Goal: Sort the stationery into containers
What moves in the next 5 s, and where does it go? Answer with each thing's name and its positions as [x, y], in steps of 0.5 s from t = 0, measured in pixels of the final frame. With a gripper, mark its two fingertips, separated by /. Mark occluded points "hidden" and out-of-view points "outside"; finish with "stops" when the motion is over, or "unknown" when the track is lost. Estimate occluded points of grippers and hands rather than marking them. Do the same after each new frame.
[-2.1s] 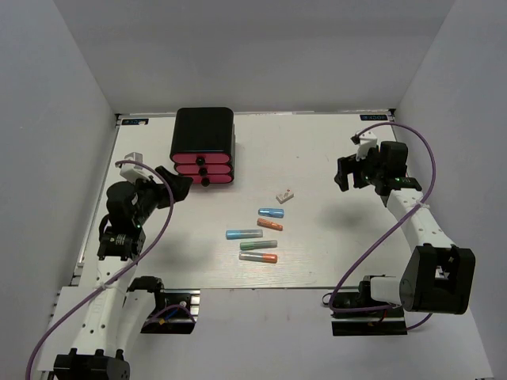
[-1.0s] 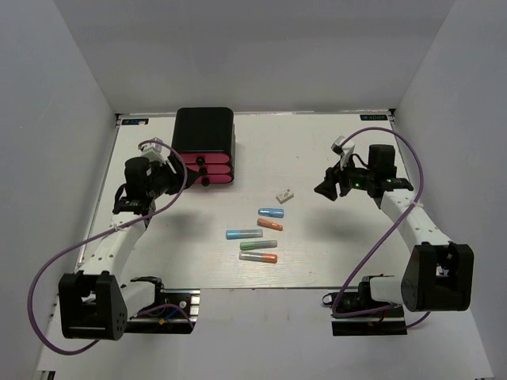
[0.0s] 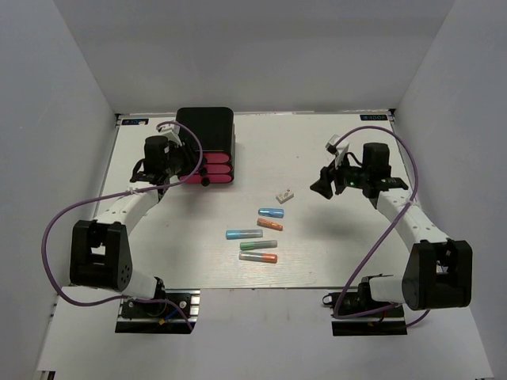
pink drawer with black knob: [200, 158] [200, 167] stops
small white eraser: [284, 196] [284, 196] [284, 196] [283, 193] [265, 175] [204, 159] [206, 171] stops
robot's left gripper: [198, 161]/[204, 160] [196, 177]/[203, 176] [190, 188]/[205, 185] [185, 187]/[200, 185] [183, 206]/[197, 203] [184, 212]/[198, 208] [186, 214]/[199, 209] [197, 214]/[202, 213] [203, 216]/[212, 214] [199, 208]/[202, 206] [198, 187]/[200, 185]
robot's right gripper: [311, 186]/[321, 175] [303, 204]/[305, 184] [295, 195]/[287, 177] [285, 196]/[282, 190] [265, 173]/[263, 166] [206, 163]/[207, 155] [205, 165]/[208, 153] [251, 172]/[251, 172] [280, 234]/[281, 224] [277, 229]/[279, 220] [278, 229]/[280, 219]

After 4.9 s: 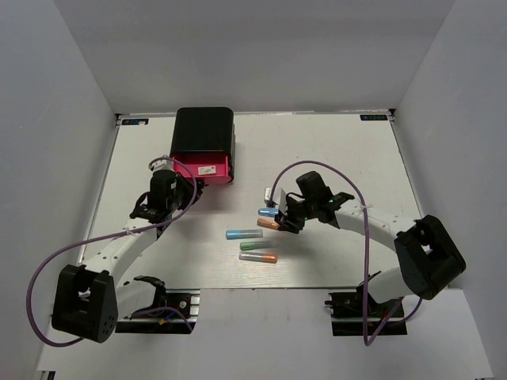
pink drawer with black knob: [200, 169] [202, 163] [203, 161] [203, 159] [204, 158] [204, 156] [202, 155] stops
small white eraser: [207, 170] [208, 160] hidden hidden hidden hidden hidden hidden hidden hidden hidden
robot's left gripper: [198, 192]/[200, 191] [198, 178]/[200, 176] [195, 166]/[198, 164] [196, 177]/[199, 174] [200, 180]/[207, 172] [203, 176]/[210, 170] [202, 174]/[209, 167] [201, 174]/[205, 169] [201, 187]/[202, 186] [197, 190]/[207, 182] [198, 172]/[208, 165]

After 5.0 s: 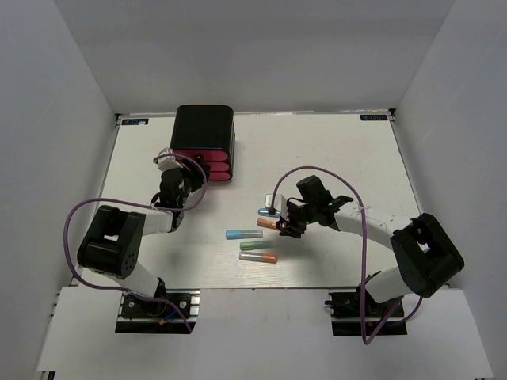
short blue tube: [271, 212] [271, 212] [271, 212] [271, 212] [271, 212] [271, 213] [247, 199] [213, 177] [207, 170] [209, 175] [209, 175]
robot's left gripper: [198, 172]/[208, 165] [200, 170]/[206, 166] [195, 187]/[204, 183] [190, 192]/[205, 187] [185, 202]/[202, 195] [188, 209]/[202, 201] [192, 216]/[204, 208] [192, 218]/[204, 210] [192, 219]/[204, 212] [198, 219]/[204, 215] [199, 221]/[209, 215]
robot's right gripper: [280, 234]/[280, 222] [280, 234]/[280, 222] [279, 233]/[279, 219] [270, 216]/[270, 202] [274, 221]/[272, 207] [270, 212]/[270, 206] [240, 179]/[239, 173] [211, 178]/[210, 171] [207, 171]/[206, 160] [239, 176]/[239, 174] [270, 235]/[270, 221]

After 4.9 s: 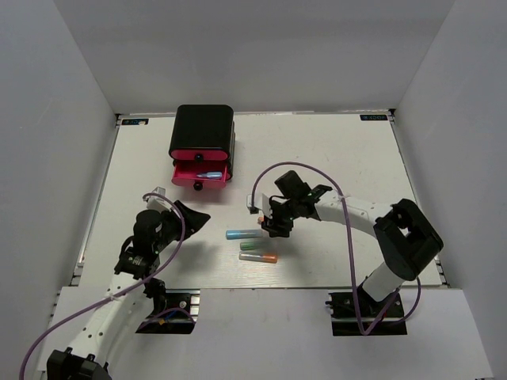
short orange tube: [269, 224] [266, 227] [259, 214] [225, 167] [211, 165] [202, 168] [197, 168] [198, 165] hidden hidden hidden
robot's left gripper: [199, 221]/[209, 216] [197, 221]/[207, 215] [197, 221]/[207, 215] [196, 219]/[206, 212] [195, 217]/[205, 210] [194, 217]/[204, 210] [199, 210]/[199, 210] [201, 192]/[201, 192] [203, 180]/[205, 177] [203, 176]/[206, 173] [203, 191]/[208, 185]
robot's right gripper: [270, 236]/[270, 222] [268, 230]/[268, 220] [264, 221]/[265, 216] [224, 169]/[225, 162] [211, 169]/[212, 163] [206, 169]/[208, 155] [227, 163]/[229, 157] [264, 178]/[266, 173] [275, 178]/[278, 173] [280, 181]/[282, 176] [282, 188]/[284, 182]

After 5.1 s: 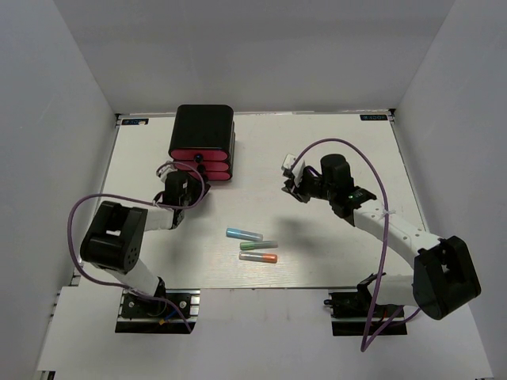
blue highlighter: [244, 235] [244, 235] [244, 235] [244, 235] [244, 235] [244, 235] [244, 236] [236, 219] [202, 182] hidden hidden
robot's left gripper: [203, 191]/[208, 185] [201, 182]/[208, 177] [202, 179]/[206, 175] [200, 191]/[204, 187] [194, 197]/[207, 190] [178, 207]/[196, 198] [172, 220]/[190, 207] [170, 223]/[186, 211] [175, 224]/[190, 212] [186, 219]/[203, 214] [221, 208]/[221, 208]
robot's right gripper: [283, 188]/[285, 183] [284, 187]/[287, 181] [285, 188]/[287, 182] [281, 196]/[285, 184] [269, 229]/[268, 215] [241, 235]/[240, 222] [238, 239]/[239, 229] [236, 227]/[236, 221] [192, 174]/[192, 168] [196, 184]/[196, 174] [249, 174]/[249, 174]

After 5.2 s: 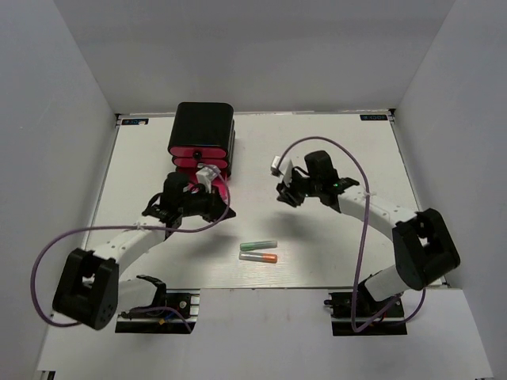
green highlighter: [258, 245] [258, 245] [258, 245] [258, 245] [258, 245] [258, 244] [257, 241] hidden hidden hidden [196, 182]
robot's left gripper: [236, 213]/[236, 213] [261, 231]/[268, 238] [265, 225]/[274, 235] [266, 228]/[274, 239] [260, 236]/[267, 248] [256, 240]/[262, 251] [260, 237]/[263, 242] [241, 209]/[246, 214] [209, 187]/[214, 190] [197, 189]/[203, 189] [193, 187]/[197, 183]
robot's right gripper: [277, 198]/[280, 191] [292, 196]/[298, 186] [294, 199]/[301, 189] [295, 198]/[302, 188] [295, 202]/[302, 192] stops

